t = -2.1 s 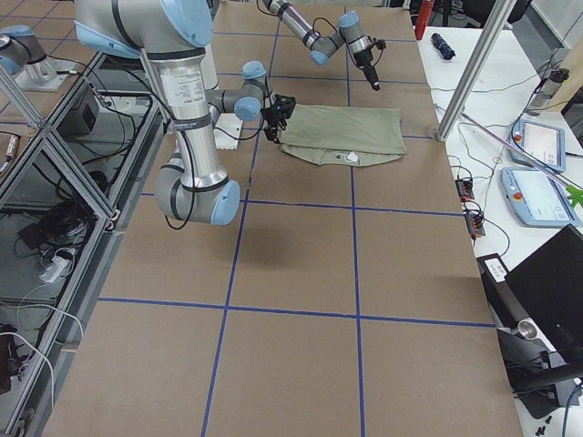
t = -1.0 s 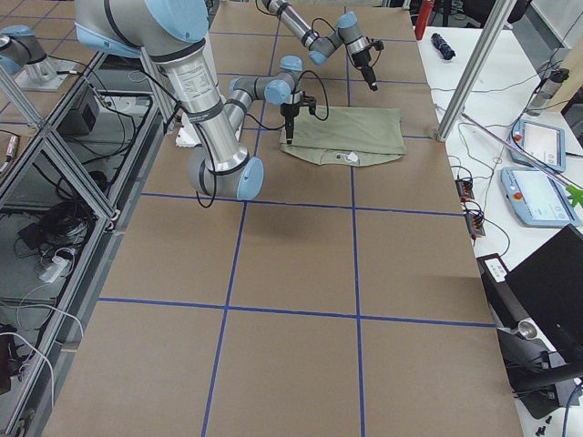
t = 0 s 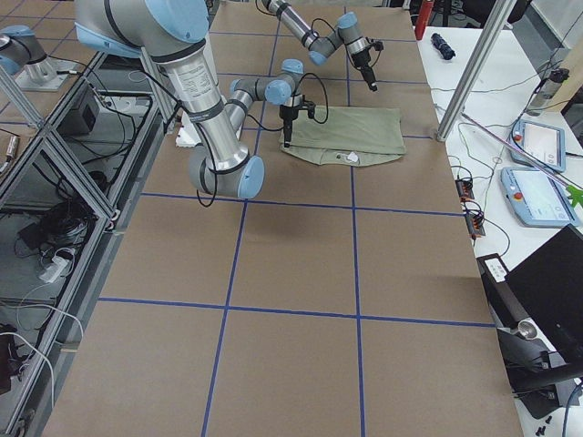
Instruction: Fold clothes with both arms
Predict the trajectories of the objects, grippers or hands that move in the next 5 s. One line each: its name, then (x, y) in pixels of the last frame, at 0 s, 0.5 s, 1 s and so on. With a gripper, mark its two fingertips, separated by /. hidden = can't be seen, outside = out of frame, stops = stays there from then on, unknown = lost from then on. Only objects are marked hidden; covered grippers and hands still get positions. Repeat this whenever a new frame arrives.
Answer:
robot's right gripper: (286, 136)/(286, 148) (285, 137)/(286, 148) (286, 141)/(287, 153) (280, 156)/(282, 168) (282, 147)/(284, 159) (293, 134)/(296, 145) (297, 136)/(300, 146) (294, 138)/(296, 145) (292, 140)/(294, 145) (292, 145)/(293, 145) (288, 149)/(288, 150)

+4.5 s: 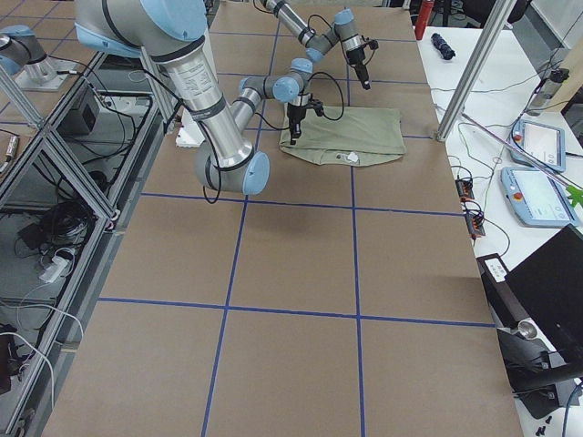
robot's right gripper: (292, 145)/(292, 145) (288, 150)/(288, 150) (283, 152)/(284, 156) (296, 145)/(300, 157) (329, 143)/(334, 156) (347, 148)/(352, 160) (361, 161)/(368, 173) (377, 166)/(385, 178) (356, 147)/(355, 162) (321, 136)/(312, 150) (297, 135)/(285, 148)

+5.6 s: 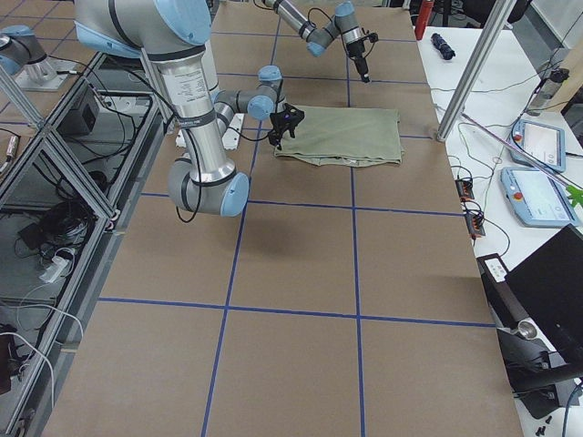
robot's left gripper: (366, 82)/(368, 83) (366, 82)/(368, 83) (366, 81)/(368, 82) (366, 80)/(369, 81) (366, 80)/(369, 80) (360, 75)/(363, 75) (330, 82)/(336, 80) (295, 97)/(301, 97) (285, 105)/(291, 105) (282, 108)/(286, 109) (282, 110)/(284, 110)
robot's right gripper: (292, 138)/(280, 150) (293, 140)/(280, 151) (292, 143)/(281, 153) (287, 150)/(285, 152) (286, 147)/(285, 148) stops

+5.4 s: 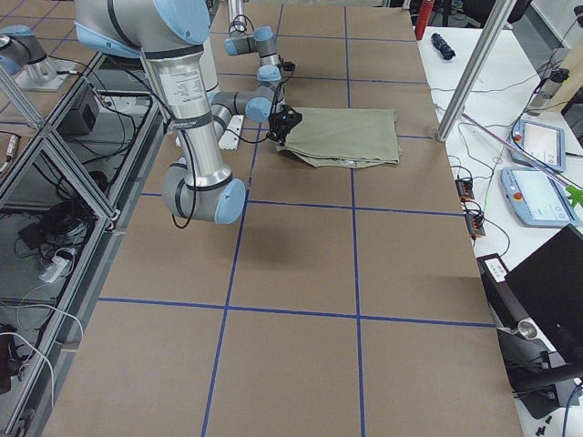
olive green shirt: (339, 136) (335, 135) (331, 134) (327, 133) (330, 133) (334, 135) stops
robot's left gripper: (281, 110)/(282, 110) (278, 104)/(278, 104) (267, 83)/(267, 83) (282, 77)/(282, 77) (314, 81)/(314, 81) (338, 87)/(339, 87) (356, 97)/(356, 97) (371, 92)/(375, 94) (372, 82)/(375, 84) (367, 50)/(366, 53) (363, 11)/(360, 15)
robot's right gripper: (284, 145)/(283, 146) (282, 143)/(281, 144) (274, 131)/(273, 131) (294, 121)/(293, 121) (324, 124)/(322, 125) (343, 130)/(342, 131) (353, 140)/(351, 142) (383, 156)/(376, 168) (395, 171)/(387, 190) (403, 220)/(400, 245) (389, 267)/(392, 298)

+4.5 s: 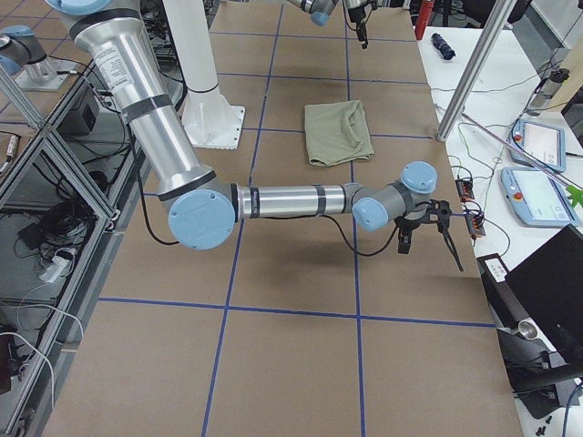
robot's left gripper: (366, 47)/(365, 50) (363, 8)/(360, 12) outside outside outside outside outside stops
robot's right gripper: (403, 225)/(401, 250) (387, 269)/(390, 300) (371, 262)/(374, 293) (364, 260)/(366, 292) (365, 257)/(368, 288) (356, 259)/(359, 290) (350, 259)/(353, 289) (346, 257)/(348, 287) (342, 258)/(343, 288) stops

